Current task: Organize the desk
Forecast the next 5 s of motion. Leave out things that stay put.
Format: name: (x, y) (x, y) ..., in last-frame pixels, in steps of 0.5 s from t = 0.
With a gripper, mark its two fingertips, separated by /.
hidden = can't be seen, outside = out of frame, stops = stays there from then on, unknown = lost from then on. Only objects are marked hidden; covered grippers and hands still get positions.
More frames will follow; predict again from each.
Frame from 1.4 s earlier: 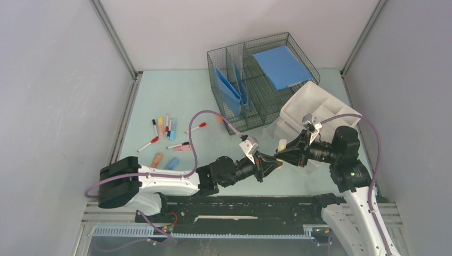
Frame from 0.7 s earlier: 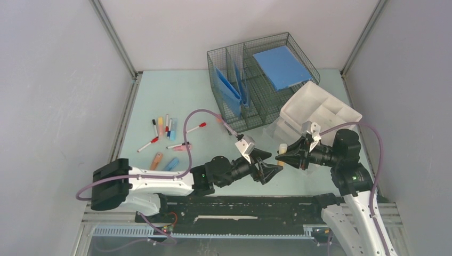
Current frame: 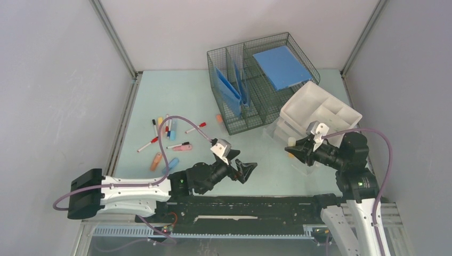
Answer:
yellow highlighter: (291, 147) (294, 144) (297, 142) (298, 140) (298, 140) (298, 158) stops
robot's left gripper: (241, 151)/(256, 163) (234, 151)/(250, 161) (232, 151)/(248, 161) (231, 151)/(248, 160) (230, 150)/(246, 159) (228, 151)/(245, 160) (224, 149)/(241, 156) (213, 144)/(231, 146) (214, 133)/(223, 130) (216, 134)/(221, 132) (218, 132)/(224, 129)
robot's right gripper: (286, 146)/(288, 143) (293, 140)/(295, 137) (294, 139)/(296, 137) (294, 138)/(297, 136) (294, 138)/(296, 135) (287, 143)/(297, 132) stops

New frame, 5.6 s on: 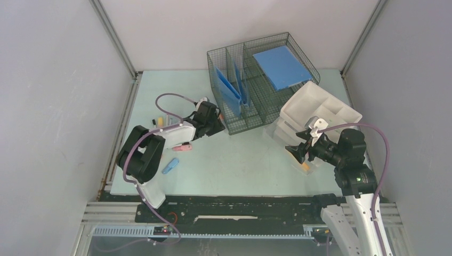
orange-capped highlighter: (224, 124) (224, 124) (223, 125) hidden (220, 126) (219, 126) (218, 126) (215, 130) (215, 130) (213, 133) (214, 135)
robot's left gripper: (218, 130)/(224, 127) (220, 129)/(227, 127) (220, 131)/(225, 129) (212, 134)/(218, 133) (212, 129)/(222, 126) (215, 130)/(225, 127) (216, 133)/(222, 132) (210, 139)/(215, 139) (209, 134)/(218, 134) (213, 134)/(216, 134) (213, 138)/(215, 138)

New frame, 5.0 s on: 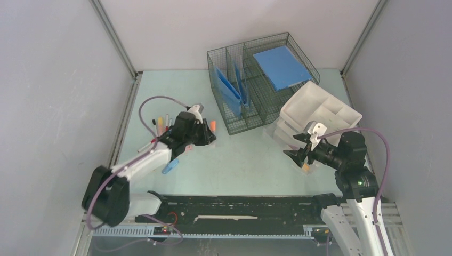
orange-capped highlighter: (213, 134) (229, 139) (250, 137) (259, 138) (268, 139) (274, 140) (277, 142) (285, 142) (292, 136) (295, 135) (284, 137)
robot's left gripper: (212, 138)/(215, 137) (230, 143)/(232, 144) (251, 141)/(253, 142) (264, 140)/(267, 141) (271, 142)/(274, 143) (276, 144)/(278, 145) (264, 136)/(281, 143) (220, 134)/(238, 141) (195, 143)/(213, 145) (191, 143)/(209, 144) (186, 141)/(203, 139)
robot's right gripper: (284, 150)/(292, 136) (278, 167)/(281, 150) (275, 173)/(276, 155) (272, 171)/(274, 151) (270, 162)/(274, 145) (271, 152)/(273, 147) (273, 149)/(273, 149) (288, 144)/(288, 144) (295, 140)/(295, 140) (295, 141)/(296, 140) (293, 143)/(299, 137)

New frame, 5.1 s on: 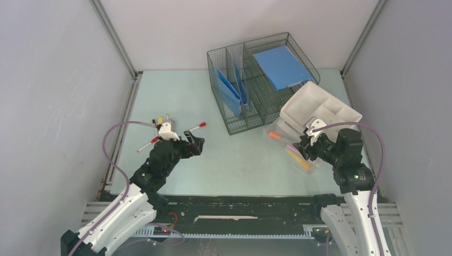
light blue highlighter: (173, 129) hidden (173, 129) (173, 129) (173, 129) (174, 129) (175, 129) (175, 129) (177, 129) hidden (228, 139)
robot's left gripper: (186, 141)/(203, 139) (178, 135)/(194, 129) (172, 131)/(185, 125) (171, 134)/(183, 129) (169, 136)/(180, 132) (172, 138)/(181, 135) (173, 137)/(180, 134) (173, 137)/(179, 135) (177, 136)/(179, 135) (192, 136)/(194, 135) (228, 151)/(229, 152)
robot's right gripper: (293, 143)/(299, 137) (293, 144)/(299, 137) (293, 144)/(299, 137) (293, 144)/(299, 137) (293, 144)/(299, 137) (292, 145)/(298, 138) (292, 145)/(298, 138) (292, 145)/(298, 138) (291, 146)/(297, 139) (286, 152)/(291, 143) (280, 162)/(283, 152)

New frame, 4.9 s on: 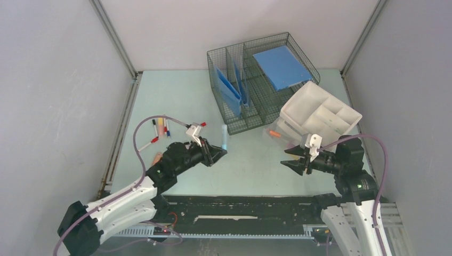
light blue highlighter: (225, 138) (253, 149) (273, 151) (277, 151) (279, 150) (283, 149) (287, 147) (293, 145) (302, 137) (295, 141) (295, 141)
robot's left gripper: (224, 150)/(225, 150) (252, 161)/(254, 163) (270, 162)/(272, 163) (275, 162)/(277, 164) (276, 162)/(278, 163) (272, 159)/(285, 169) (257, 157)/(274, 173) (234, 158)/(253, 170) (224, 158)/(242, 167) (219, 157)/(237, 165) (210, 153)/(229, 157)
robot's right gripper: (281, 161)/(284, 151) (278, 168)/(280, 156) (277, 163)/(280, 150) (276, 152)/(282, 142) (274, 151)/(277, 146) (275, 149)/(275, 149) (281, 147)/(281, 147) (293, 141)/(293, 141) (300, 136)/(301, 135) (293, 143)/(302, 133) (290, 146)/(299, 135)

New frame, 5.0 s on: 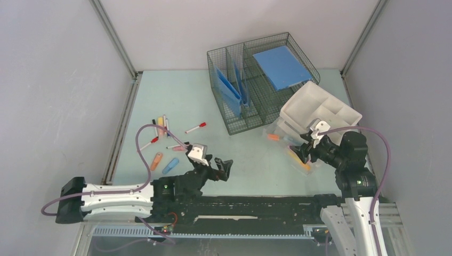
robot's left gripper: (212, 154)/(231, 159) (169, 139)/(186, 132) (161, 129)/(175, 119) (155, 132)/(166, 126) (155, 128)/(162, 125) (155, 129)/(162, 126) (154, 131)/(163, 127) (151, 125)/(159, 122) (155, 129)/(160, 127) stops

